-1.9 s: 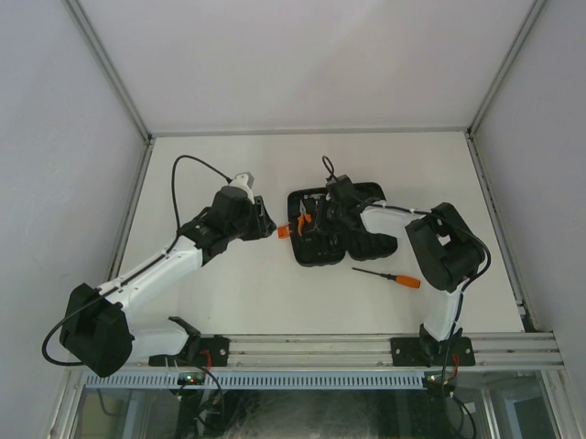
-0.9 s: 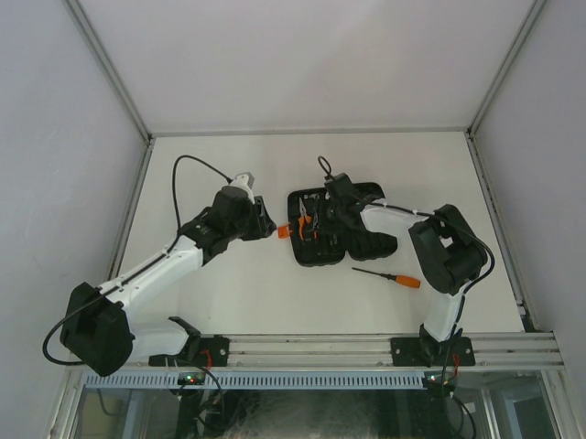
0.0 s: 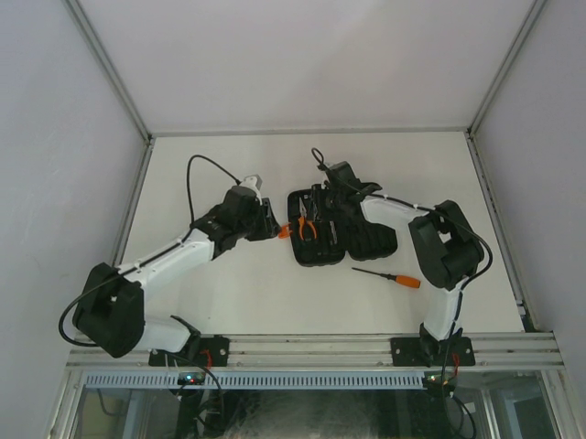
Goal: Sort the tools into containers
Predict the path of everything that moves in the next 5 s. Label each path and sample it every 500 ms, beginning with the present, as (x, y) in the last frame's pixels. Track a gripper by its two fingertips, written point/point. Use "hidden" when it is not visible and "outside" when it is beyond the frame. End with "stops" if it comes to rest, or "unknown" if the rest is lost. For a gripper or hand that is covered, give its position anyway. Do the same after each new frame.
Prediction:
robot's left gripper: (270, 230)/(280, 229) (272, 231)/(282, 230) (277, 234)/(286, 233) (285, 236)/(293, 235) (290, 239)/(294, 238) (293, 239)/(295, 238) (295, 240)/(297, 239) stops

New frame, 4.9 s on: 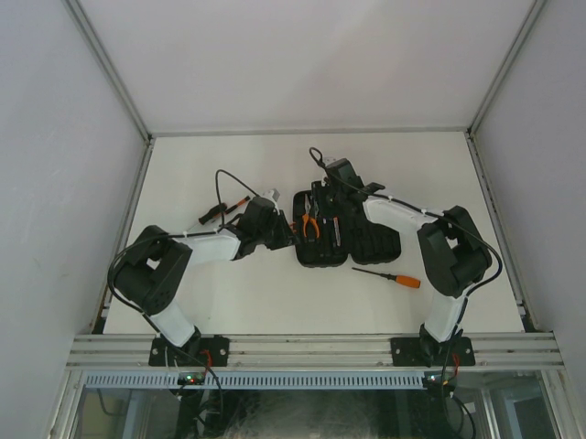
black tool case: (347, 225) (349, 230) (353, 234) (353, 234) (353, 234) (353, 234) (353, 234) (353, 234) (351, 234) (342, 237) (340, 238)
orange-handled pliers: (309, 220) (312, 224) (315, 229) (315, 229) (315, 229) (315, 229) (315, 229) (315, 229) (314, 229) (304, 235) (301, 239)
small claw hammer: (325, 224) (327, 228) (330, 232) (330, 232) (330, 232) (330, 232) (330, 232) (330, 232) (328, 233) (320, 235) (317, 238)
slim orange and silver utility knife: (337, 228) (339, 233) (342, 238) (342, 238) (342, 238) (342, 238) (342, 238) (342, 238) (341, 238) (333, 239) (331, 241)
robot's left gripper: (297, 242)/(299, 241) (299, 246)/(300, 246) (301, 250)/(306, 249) (293, 243)/(302, 242) (276, 228)/(287, 225) (272, 214)/(284, 209) (287, 211)/(298, 207) (293, 214)/(301, 211) (295, 215)/(298, 213) (284, 223)/(285, 223) (276, 231)/(283, 228)
robot's right gripper: (311, 215)/(319, 213) (313, 214)/(321, 213) (316, 217)/(329, 216) (318, 214)/(330, 212) (319, 214)/(330, 213) (317, 220)/(328, 219) (319, 225)/(330, 224) (323, 223)/(334, 222) stops

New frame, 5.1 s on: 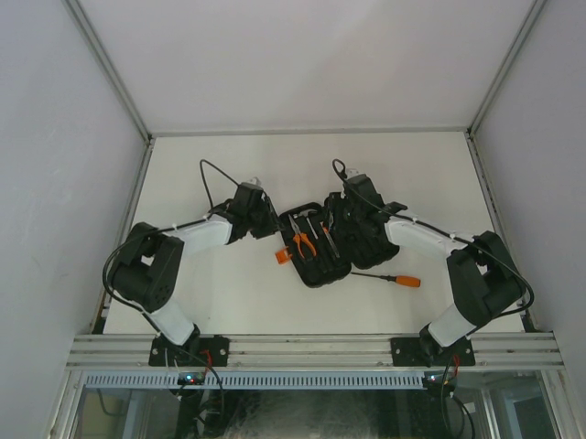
robot's right gripper: (325, 224)/(336, 223) (319, 224)/(329, 223) (304, 234)/(314, 232) (305, 234)/(314, 233) (305, 234)/(314, 232) (304, 234)/(313, 232) (301, 236)/(308, 235) (298, 244)/(306, 242) stops

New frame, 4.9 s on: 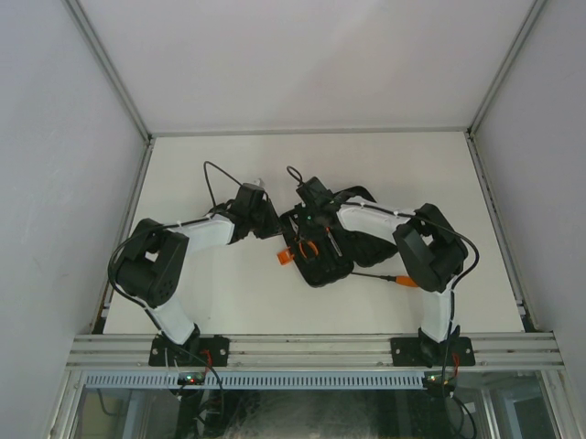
robot's left gripper: (282, 231)/(285, 230) (283, 231)/(285, 230) (283, 230)/(285, 230) (283, 230)/(285, 230) (283, 230)/(285, 230) (283, 230)/(285, 230) (283, 230)/(285, 230) (283, 230)/(284, 229) (284, 227)/(286, 227) (282, 221)/(284, 220) (265, 210)/(275, 209)
robot's right gripper: (299, 241)/(301, 241) (299, 243)/(301, 243) (297, 242)/(302, 241) (297, 230)/(301, 229) (298, 240)/(300, 240) (300, 244)/(302, 243) (299, 245)/(300, 245) (299, 248)/(299, 248) (294, 242)/(299, 241) (331, 236)/(336, 236) (336, 224)/(344, 224)

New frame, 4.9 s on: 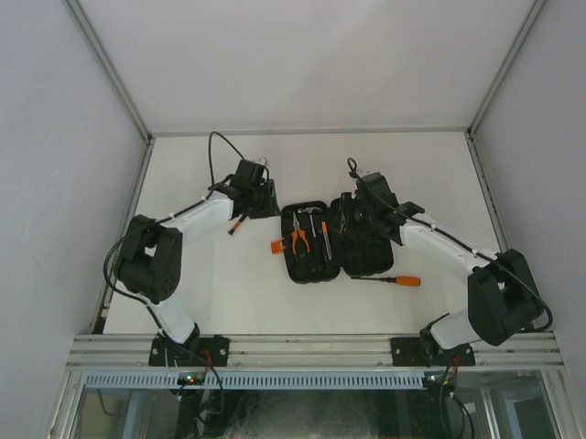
robot's left gripper: (269, 215)/(279, 213) (227, 197)/(242, 193) (209, 209)/(224, 206) (200, 215)/(215, 211) (184, 221)/(201, 210) (180, 225)/(196, 206) (186, 230)/(194, 208) (189, 237)/(195, 219) (193, 228)/(195, 219) (194, 223)/(194, 221) (194, 219)/(194, 219)
robot's right gripper: (335, 226)/(343, 226) (342, 226)/(359, 226) (348, 219)/(368, 220) (350, 219)/(370, 220) (351, 220)/(371, 222) (353, 222)/(373, 224) (352, 223)/(371, 226) (351, 225)/(369, 228) stops

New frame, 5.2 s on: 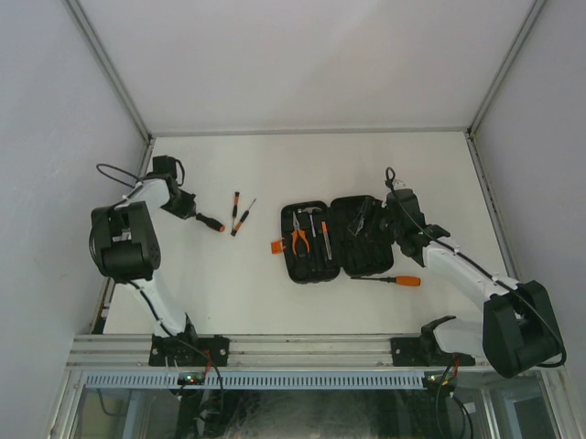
black-handled bit driver: (197, 216) (225, 198) (271, 191) (296, 190) (307, 191) (313, 200) (324, 210) (343, 235) (350, 259) stops
robot's left gripper: (193, 214)/(193, 214) (209, 187)/(209, 187) (276, 183)/(276, 183) (299, 183)/(299, 183) (312, 185)/(312, 185) (316, 194)/(316, 194) (308, 191)/(314, 191) (284, 195)/(293, 194) (275, 197)/(285, 195) (273, 199)/(282, 197) (271, 198)/(279, 196)
robot's right gripper: (351, 227)/(368, 231) (353, 216)/(372, 220) (328, 219)/(348, 217) (305, 216)/(323, 213) (303, 218)/(316, 216) (306, 214)/(310, 213) (316, 214)/(321, 214) (344, 222)/(348, 222) (353, 229)/(354, 229) (334, 248)/(347, 239) (337, 256)/(346, 247)

